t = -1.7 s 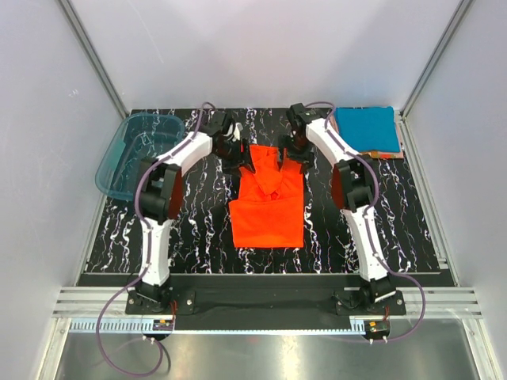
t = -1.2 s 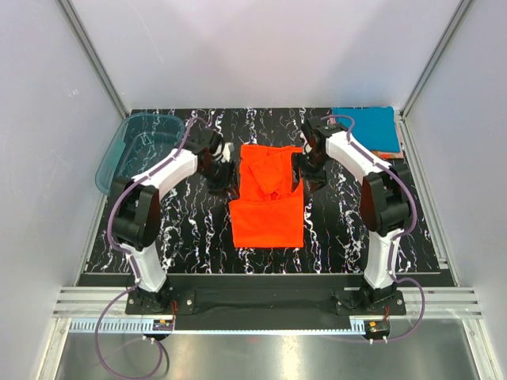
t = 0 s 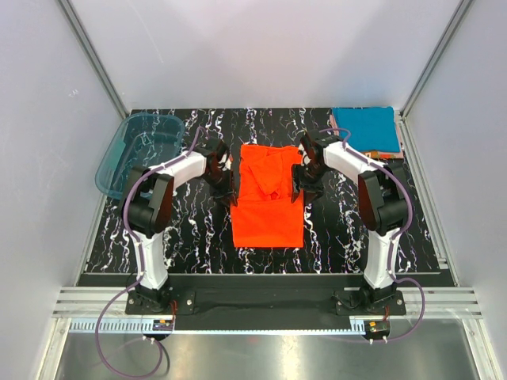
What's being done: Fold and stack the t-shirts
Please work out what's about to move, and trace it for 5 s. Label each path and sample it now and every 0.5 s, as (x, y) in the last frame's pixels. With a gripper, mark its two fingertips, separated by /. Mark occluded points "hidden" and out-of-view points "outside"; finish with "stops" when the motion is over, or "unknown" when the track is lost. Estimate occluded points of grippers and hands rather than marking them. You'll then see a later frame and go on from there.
robot's left gripper: (231, 205)/(236, 204) (235, 204)/(238, 203) (243, 199)/(243, 199) (259, 192)/(259, 192) (246, 195)/(246, 195) (235, 197)/(240, 196) (239, 181)/(244, 180) (245, 193)/(247, 193) (242, 187)/(245, 186) (235, 191)/(244, 189) (220, 209)/(234, 210)
robot's right gripper: (293, 202)/(306, 203) (294, 201)/(299, 202) (293, 201)/(293, 201) (290, 195)/(290, 195) (298, 198)/(298, 198) (302, 196)/(303, 196) (298, 185)/(305, 186) (297, 192)/(297, 192) (297, 184)/(297, 184) (302, 192)/(302, 192) (306, 206)/(326, 209)

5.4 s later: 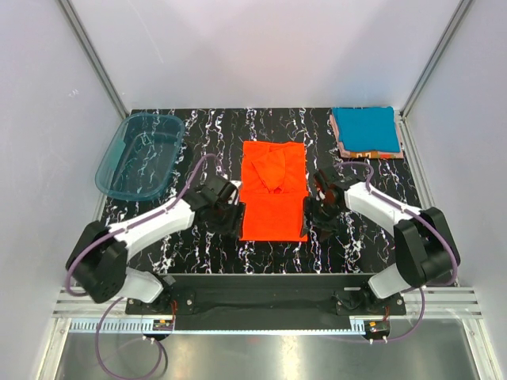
robot's left gripper: (227, 233)/(242, 236) (236, 231)/(248, 237) (230, 236)/(245, 235) (235, 240)/(247, 232) (234, 243)/(245, 234) (234, 244)/(246, 235) (238, 244)/(247, 234) (240, 244)/(247, 236) (238, 242)/(246, 231) (242, 239)/(247, 235) (242, 237)/(242, 237)
robot's right gripper: (301, 236)/(319, 239) (292, 231)/(310, 230) (304, 240)/(317, 247) (302, 237)/(311, 245) (300, 236)/(305, 242) (305, 240)/(305, 240) stops

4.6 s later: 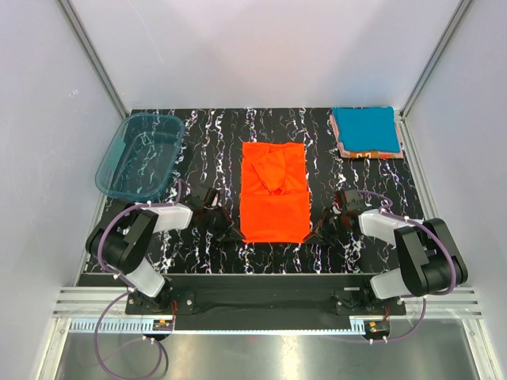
orange t-shirt: (274, 194) (272, 200) (272, 196) (274, 182) (275, 169) (276, 158) (276, 174) (276, 196) (276, 219) (277, 229) (277, 230)
robot's left gripper: (244, 238)/(244, 238) (239, 241)/(239, 241) (237, 238)/(237, 238) (245, 181)/(245, 181) (247, 152)/(248, 151) (237, 132)/(246, 125) (227, 154)/(237, 150) (213, 185)/(223, 182) (215, 194)/(226, 191) (232, 199)/(245, 201) (245, 202)/(255, 204)
robot's right gripper: (305, 240)/(305, 240) (307, 240)/(307, 240) (306, 238)/(306, 238) (303, 179)/(303, 179) (301, 153)/(301, 153) (303, 125)/(315, 136) (285, 135)/(297, 139) (273, 159)/(287, 161) (270, 218)/(289, 218) (297, 200)/(319, 205) (307, 217)/(321, 220)

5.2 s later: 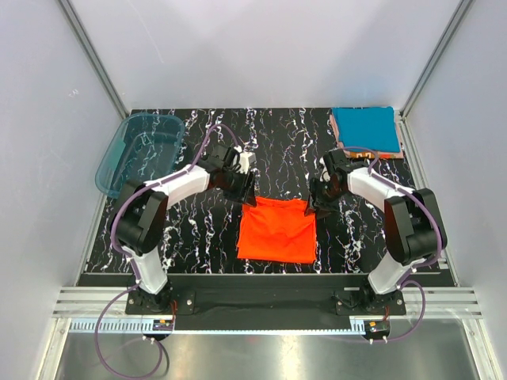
orange t-shirt: (277, 230) (277, 230) (277, 230) (277, 230) (277, 220) (270, 209) (269, 202) (268, 195) (267, 189) stops
robot's left gripper: (246, 202)/(256, 205) (249, 204)/(257, 205) (253, 206)/(257, 206) (254, 209)/(255, 209) (252, 199)/(252, 199) (244, 187)/(244, 187) (240, 176)/(241, 176) (227, 168)/(236, 167) (240, 184)/(249, 184) (234, 196)/(243, 195) (234, 198)/(243, 197)
robot's right gripper: (306, 214)/(317, 217) (303, 214)/(311, 216) (305, 215)/(309, 216) (306, 215)/(307, 215) (305, 200)/(305, 200) (296, 187)/(296, 187) (294, 175)/(296, 176) (296, 166)/(310, 171) (291, 177)/(310, 184) (287, 175)/(305, 180) (283, 170)/(297, 175)

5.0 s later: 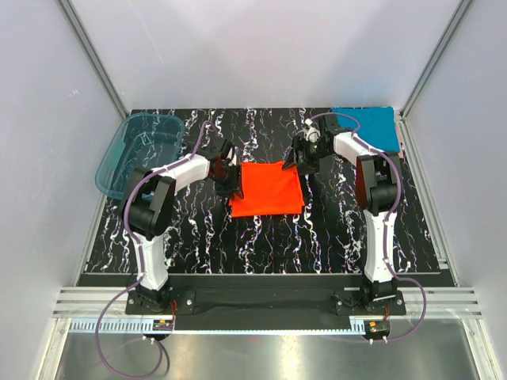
orange t-shirt: (267, 189) (267, 189) (270, 186) (293, 170) (330, 147) (353, 130) (353, 125) (356, 129) (361, 127) stops
robot's left gripper: (234, 198)/(243, 197) (234, 198)/(243, 197) (232, 197)/(243, 196) (220, 191)/(232, 190) (219, 205)/(231, 204) (220, 208)/(232, 207) (221, 208)/(233, 207) (223, 208)/(234, 207) stops
robot's right gripper: (283, 170)/(297, 175) (278, 173)/(286, 177) (285, 176)/(285, 176) (306, 144)/(306, 144) (336, 123)/(336, 123) (358, 106)/(358, 106) (361, 102)/(361, 102) (365, 106)/(365, 106) (374, 103)/(374, 103) (383, 101)/(383, 101) (376, 108)/(376, 108)

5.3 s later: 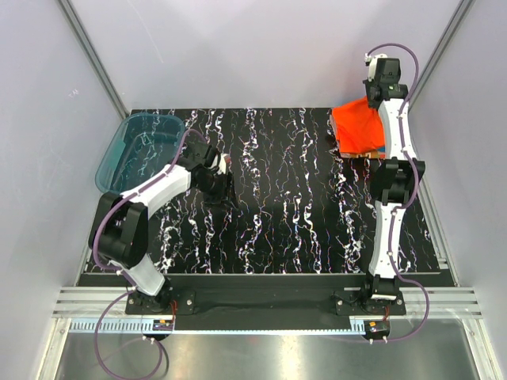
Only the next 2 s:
robot's left gripper: (226, 209)/(237, 208) (225, 211)/(237, 210) (231, 209)/(243, 209) (229, 211)/(242, 211) (224, 227)/(235, 227)
robot's right gripper: (377, 103)/(377, 103) (375, 115)/(392, 112) (386, 101)/(411, 102) (369, 116)/(395, 126) (307, 215)/(323, 227)

